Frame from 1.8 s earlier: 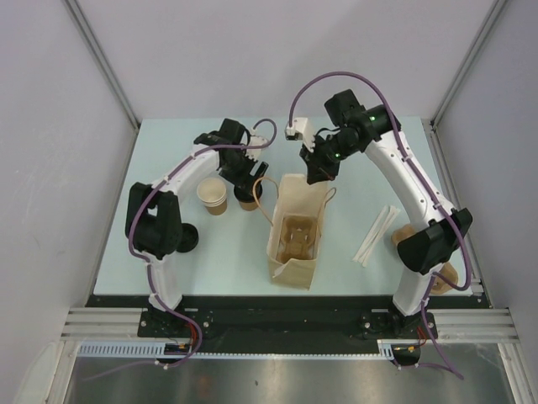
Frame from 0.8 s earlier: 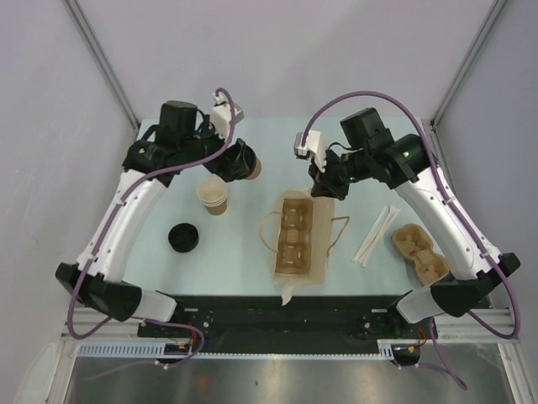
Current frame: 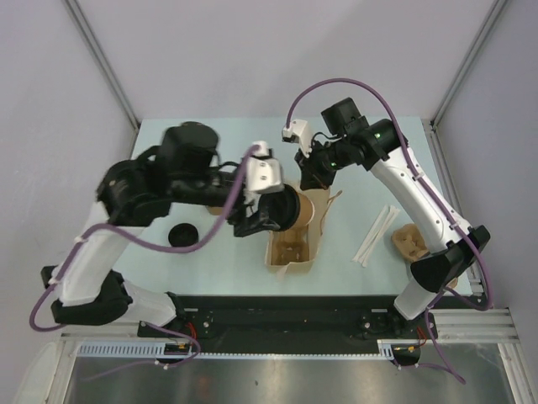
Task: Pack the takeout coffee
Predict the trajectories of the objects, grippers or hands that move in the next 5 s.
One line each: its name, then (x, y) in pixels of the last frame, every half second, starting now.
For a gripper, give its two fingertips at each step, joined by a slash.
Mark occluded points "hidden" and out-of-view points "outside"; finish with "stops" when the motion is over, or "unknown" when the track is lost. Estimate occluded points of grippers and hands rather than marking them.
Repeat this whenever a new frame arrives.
lidded coffee cup: (286, 209) hidden hidden (287, 235) hidden hidden hidden (278, 228) (279, 232) hidden hidden
brown paper bag: (297, 228) (286, 236) (282, 238) (282, 239) (282, 240) (280, 238) (280, 235) (280, 232) (282, 235) (285, 234) (288, 238)
pulp cup carrier: (291, 233) (286, 231) (284, 231) (284, 232) (282, 235) (280, 237) (281, 234) (282, 230) (284, 232) (287, 235) (289, 239)
robot's left gripper: (277, 187)/(280, 224) (280, 211)/(284, 242) (273, 213)/(278, 245) (279, 218)/(285, 248) (290, 228)/(294, 258) (294, 212)/(299, 244) (286, 219)/(290, 249) (270, 211)/(282, 237) (272, 217)/(283, 241) (277, 228)/(280, 256) (281, 232)/(280, 261)
robot's right gripper: (301, 188)/(301, 188) (305, 194)/(305, 194) (305, 201)/(305, 201) (306, 205)/(306, 205) (307, 202)/(307, 202) (309, 203)/(309, 203) (310, 202)/(310, 202) (312, 207)/(312, 207) (313, 214)/(313, 214) (317, 212)/(334, 193) (295, 212)/(299, 182)

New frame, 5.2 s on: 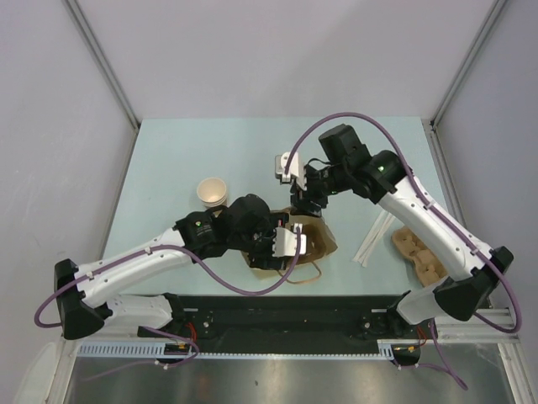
lidded coffee cup: hidden hidden (273, 232) (278, 239) (282, 240) (287, 240) (295, 242) (302, 245) (309, 245) (311, 241) (314, 230)
brown paper bag: (290, 241) (282, 227) (275, 244) (274, 251) (275, 251) (279, 251) (282, 252) (284, 250) (285, 249) (287, 245) (295, 232)
pulp cup carrier: (290, 241) (286, 232) (282, 244) (282, 249) (282, 249) (283, 248) (284, 244) (285, 243) (286, 242) hidden hidden
robot's left gripper: (281, 233)/(279, 262) (273, 222)/(275, 252) (271, 222)/(275, 250) (273, 231)/(277, 258) (280, 229)/(286, 256) (290, 231)/(298, 258) (296, 231)/(306, 258) (300, 229)/(312, 256) (303, 230)/(315, 255) (308, 227)/(319, 252) (313, 218)/(324, 241)
robot's right gripper: (291, 212)/(291, 193) (293, 191)/(293, 191) (296, 215)/(296, 215) (297, 224)/(297, 224) (300, 225)/(300, 225) (305, 226)/(305, 226) (307, 226)/(307, 226) (307, 225)/(307, 225) (309, 223)/(309, 223) (312, 221)/(312, 221) (319, 209)/(319, 209)

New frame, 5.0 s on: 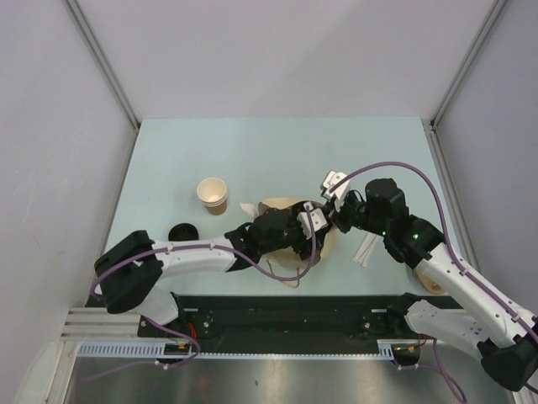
brown paper bag: (294, 233) (298, 224) (300, 220) (302, 218) (303, 217) (304, 217) (304, 217) (300, 219) stops
robot's left gripper: (313, 218)/(324, 241) (315, 213)/(327, 235) (318, 212)/(329, 233) (313, 212)/(324, 233) (311, 214)/(324, 239) (310, 217)/(323, 241) (307, 220)/(319, 244) (305, 218)/(316, 244) (305, 213)/(316, 240) (302, 193)/(313, 222) (299, 179)/(311, 211)
robot's right gripper: (319, 210)/(319, 210) (325, 199)/(325, 199) (328, 196)/(328, 196) (325, 198)/(325, 198) stops

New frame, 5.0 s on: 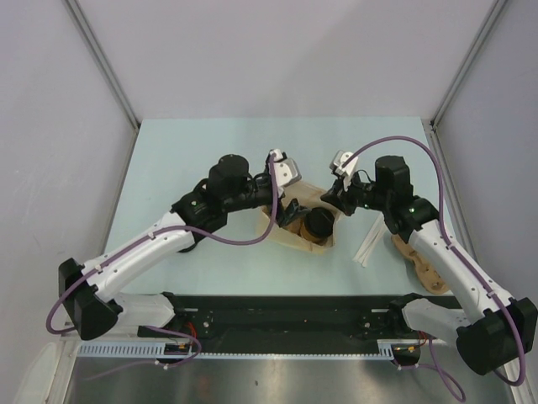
lidded coffee cup: (318, 225) (316, 225) (312, 220) (292, 212) (286, 213) stops
white wrapped straw: (371, 233) (371, 233) (371, 233) (371, 233) (371, 233) (371, 233) (371, 233) (372, 232) (358, 191) (371, 133) (311, 140)
robot's left gripper: (297, 175)/(310, 207) (283, 140)/(305, 167) (265, 134)/(290, 155) (247, 130)/(273, 147) (213, 144)/(240, 156) (211, 152)/(238, 162) (207, 154)/(235, 163) (206, 156)/(233, 164) (206, 155)/(233, 163) (205, 144)/(233, 154) (203, 143)/(231, 153)
robot's right gripper: (322, 197)/(322, 197) (319, 197)/(325, 188) (315, 184)/(328, 167) (324, 166)/(341, 145) (390, 183)/(411, 179) (386, 202)/(394, 204) (378, 212)/(383, 214) (379, 214)/(379, 214) (365, 169)/(365, 169) (376, 86)/(376, 86) (297, 122)/(297, 122)

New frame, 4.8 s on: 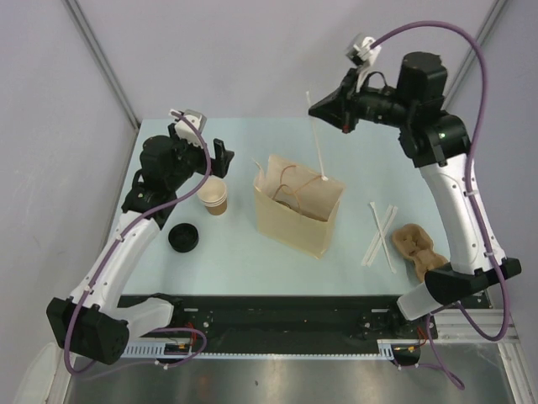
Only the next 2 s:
white wrapped straw: (316, 136) (301, 152) (293, 192) (296, 208) hidden
robot's right gripper: (310, 109)/(310, 109) (289, 122)/(289, 122) (277, 171)/(277, 171) (280, 192)/(281, 183) (297, 165)/(309, 145)

